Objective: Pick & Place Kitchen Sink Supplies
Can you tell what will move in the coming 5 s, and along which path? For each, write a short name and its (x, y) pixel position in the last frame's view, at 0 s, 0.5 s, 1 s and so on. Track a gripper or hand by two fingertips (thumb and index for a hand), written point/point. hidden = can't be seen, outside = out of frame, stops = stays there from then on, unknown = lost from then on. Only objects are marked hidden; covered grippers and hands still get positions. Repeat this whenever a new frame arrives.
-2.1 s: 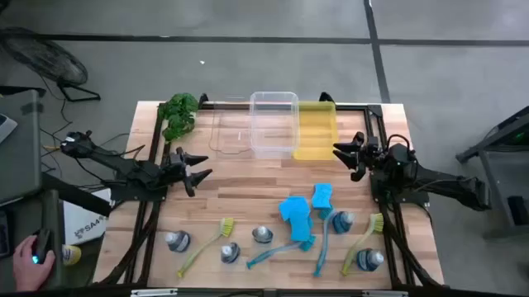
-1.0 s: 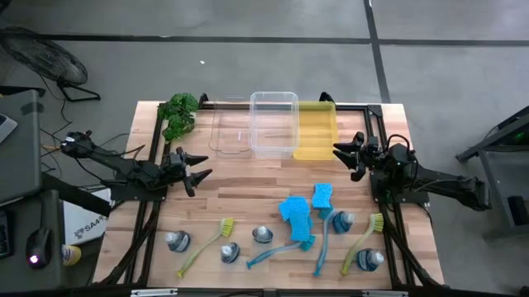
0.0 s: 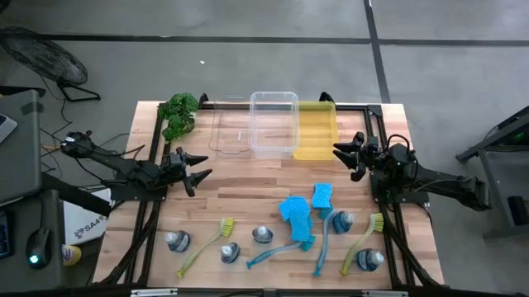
robot's right gripper: (332, 151)/(333, 145) (332, 151)/(333, 145) (332, 151)/(333, 145) (335, 165)/(332, 162) (348, 164)/(350, 162) (358, 165)/(364, 163) (348, 188)/(355, 186) (347, 208)/(355, 206) (350, 217)/(363, 214) (347, 216)/(360, 214) (343, 226)/(355, 222)

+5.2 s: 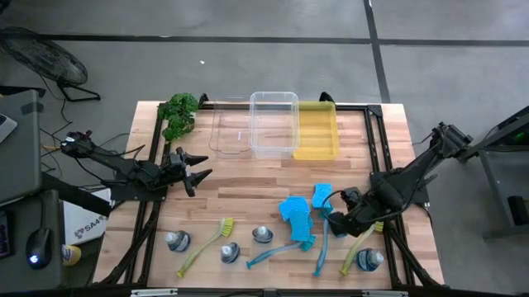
blue dish soap bottle: (343, 221) hidden hidden hidden hidden (344, 217) (347, 203) (348, 182) (338, 152) (325, 124) (316, 111)
human hand: outside outside outside outside outside outside outside outside outside (360, 295)/(374, 293) (342, 278)/(353, 263)
robot's right gripper: (341, 228)/(353, 225) (340, 227)/(353, 224) (342, 226)/(351, 224) (342, 226)/(351, 224) (343, 226)/(351, 224) (347, 222)/(355, 220) (353, 204)/(360, 201) (356, 182)/(363, 179) (344, 152)/(351, 149) (329, 119)/(336, 116) (316, 107)/(323, 104)

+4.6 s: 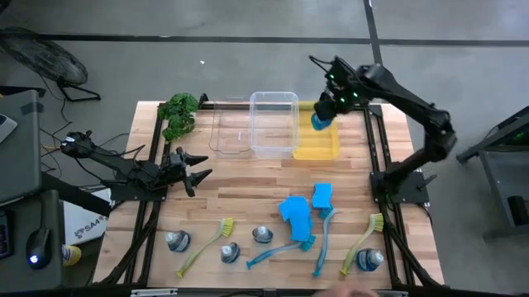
blue dish soap bottle: (322, 118) (315, 110) (329, 112) stops
human hand: (360, 295)/(374, 293) (337, 274)/(348, 256) (344, 261)/(354, 243) (346, 255)/(356, 238) (347, 251)/(357, 235) (346, 250)/(356, 234) (346, 252)/(357, 236) (354, 266)/(364, 248) (362, 280)/(371, 261) outside outside
robot's right gripper: (325, 115)/(333, 113) (316, 107)/(323, 104) (329, 108)/(336, 105) (329, 106)/(337, 105) (328, 108)/(335, 106) (328, 108)/(336, 107) (328, 109)/(338, 107) (328, 108)/(339, 106) (335, 110)/(345, 107) (330, 122)/(340, 117) (325, 163)/(333, 154)

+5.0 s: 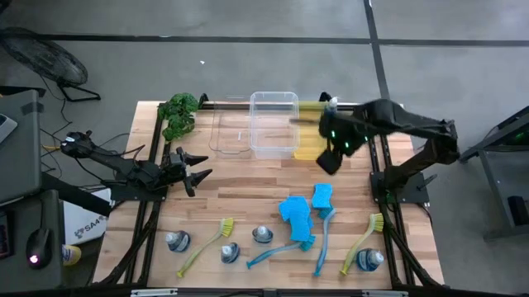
robot's right gripper: (325, 163)/(333, 154) (335, 202)/(344, 194) (358, 246)/(372, 242) (372, 263)/(388, 260) (373, 257)/(388, 254) (373, 260)/(387, 257) (368, 263)/(382, 259) (370, 266)/(383, 262) (370, 264)/(380, 261) stops

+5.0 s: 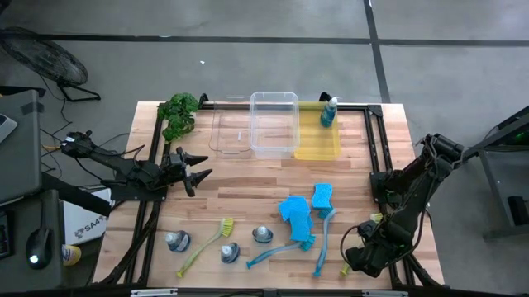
blue dish soap bottle: hidden hidden (362, 248) (357, 223) (355, 200) (345, 181) (332, 163) (321, 146) (322, 132) (325, 126) (329, 120)
green dish brush: (363, 240) (354, 234) (347, 229) stops
robot's right gripper: (371, 263)/(379, 260) (371, 260)/(379, 257) (370, 251)/(377, 248) (367, 224)/(373, 220) (366, 203)/(373, 199) (354, 185)/(361, 183) (341, 167)/(347, 166) (327, 150)/(332, 150) (329, 136)/(335, 136) (332, 131)/(338, 131) (335, 124)/(342, 123)

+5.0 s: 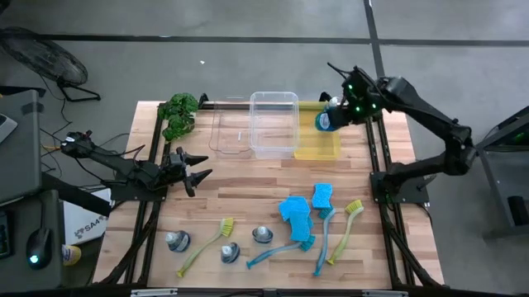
blue dish soap bottle: (329, 120) (326, 114) (323, 123) (331, 128) (333, 131) stops
human hand: outside (360, 295)/(377, 295) (344, 290)/(353, 283) (344, 283)/(354, 276) (341, 277)/(351, 271) (339, 274)/(349, 269) (339, 274)/(349, 269) (339, 275)/(349, 270) outside outside outside
robot's right gripper: (335, 124)/(342, 123) (332, 115)/(339, 113) (328, 125)/(335, 123) (336, 133)/(343, 131) (336, 132)/(343, 130) (335, 133)/(343, 129) (332, 133)/(342, 129) (332, 132)/(343, 128) (335, 129)/(347, 126) (341, 135)/(352, 129) (342, 148)/(349, 136)

